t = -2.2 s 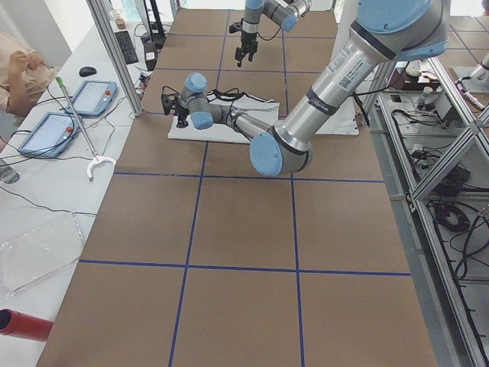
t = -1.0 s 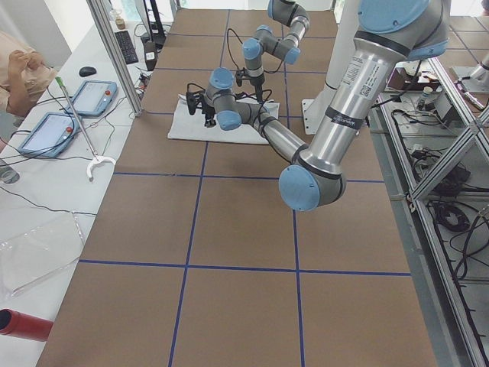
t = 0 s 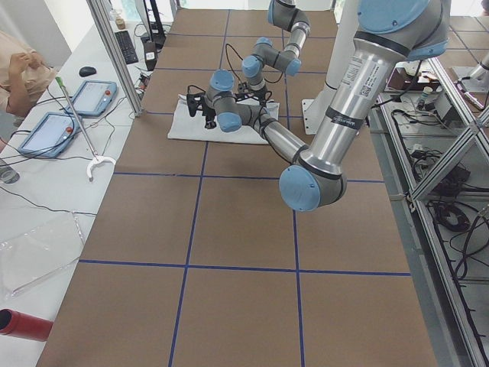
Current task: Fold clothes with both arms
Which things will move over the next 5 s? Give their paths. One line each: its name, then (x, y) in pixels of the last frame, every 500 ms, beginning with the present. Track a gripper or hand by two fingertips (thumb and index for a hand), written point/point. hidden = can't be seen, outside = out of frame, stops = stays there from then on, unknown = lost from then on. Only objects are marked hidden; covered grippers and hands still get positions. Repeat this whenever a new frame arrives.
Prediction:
robot's right gripper: (266, 111)/(264, 97) (268, 108)/(265, 94) (271, 94)/(268, 81) (273, 87)/(268, 74) (270, 92)/(266, 79) (266, 100)/(262, 87) (266, 103)/(262, 90) (267, 105)/(263, 91) (263, 100)/(259, 87) (262, 90)/(258, 78) (244, 97)/(241, 84)

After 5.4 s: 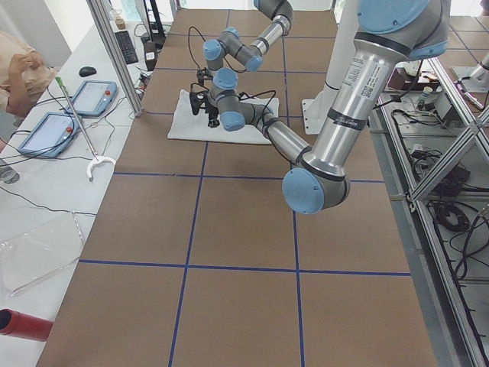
robot's right gripper: (223, 102)/(222, 90) (213, 101)/(212, 88) (209, 94)/(210, 82) (216, 88)/(218, 76) (232, 88)/(239, 78) (250, 96)/(260, 90) (264, 104)/(275, 99) (266, 105)/(277, 100) (263, 104)/(273, 99) (263, 105)/(273, 100) (266, 105)/(269, 104)

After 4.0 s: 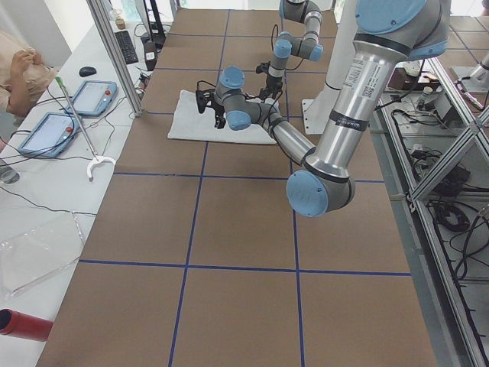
robot's left gripper: (216, 126)/(212, 108) (216, 126)/(212, 108) (216, 126)/(213, 107) (220, 128)/(216, 109) (246, 122)/(241, 105) (276, 125)/(267, 110) (290, 136)/(281, 123) (290, 138)/(282, 127) (287, 137)/(283, 131) (285, 134)/(284, 133) (285, 119)/(285, 119)
robot's right gripper: (263, 104)/(273, 99) (263, 105)/(273, 100) (266, 105)/(269, 104) (269, 103)/(270, 103) (270, 98)/(271, 97) (272, 94)/(273, 93) stops

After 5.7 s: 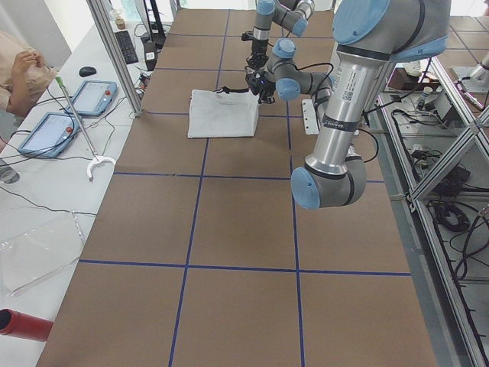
light grey T-shirt: (225, 112) (221, 112) (218, 112) stops
hand on the left: (34, 60)/(39, 55) (37, 60)/(44, 55) (39, 60)/(48, 55) (40, 60)/(48, 54) (40, 60)/(49, 53) (39, 60)/(45, 50) (37, 59)/(42, 49) (37, 58)/(43, 49) (35, 59)/(41, 50) (33, 60)/(36, 52) (33, 61)/(35, 54)
robot's left gripper: (260, 103)/(260, 103) (236, 105)/(236, 104) (224, 112)/(224, 111) (203, 120)/(202, 115) (182, 124)/(180, 114) (179, 134)/(181, 123) (178, 154)/(185, 141) (177, 177)/(188, 159) (172, 194)/(185, 174) (175, 208)/(189, 187) (187, 226)/(200, 204)
robot's right gripper: (255, 77)/(257, 76) (231, 78)/(232, 78) (221, 81)/(223, 81) (205, 87)/(211, 84) (184, 70)/(194, 65) (188, 59)/(196, 53) (198, 37)/(203, 31) (206, 22)/(209, 15) (211, 16)/(213, 9) (221, 16)/(222, 9) (229, 16)/(230, 9)

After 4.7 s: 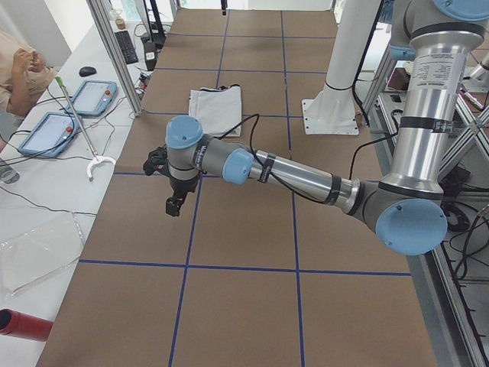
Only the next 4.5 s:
green-handled reacher tool: (82, 128) (82, 128) (82, 128) (82, 128) (82, 128) (83, 127) (83, 123) (70, 103) (58, 84) (34, 43)
hand on the left: (32, 60)/(34, 53) (33, 61)/(35, 54) (34, 62)/(37, 56) (40, 69)/(45, 67) (47, 75)/(53, 79) (53, 80)/(61, 87) (57, 81)/(66, 88) (46, 71)/(54, 75) (36, 62)/(43, 63) (31, 56)/(37, 55)
hand on the right: (36, 57)/(35, 66) (36, 58)/(36, 66) (37, 58)/(37, 66) (38, 61)/(41, 68) (40, 64)/(45, 70) (41, 65)/(48, 71) (42, 65)/(50, 72) (45, 68)/(53, 70) (47, 70)/(57, 69) (48, 70)/(57, 70)
robot's left gripper: (177, 214)/(191, 193) (196, 234)/(208, 211) (207, 234)/(218, 210) (204, 231)/(217, 208) (202, 226)/(215, 203) (203, 226)/(216, 204) (203, 226)/(216, 203) (202, 224)/(215, 202) (202, 225)/(215, 202) (203, 234)/(215, 211)

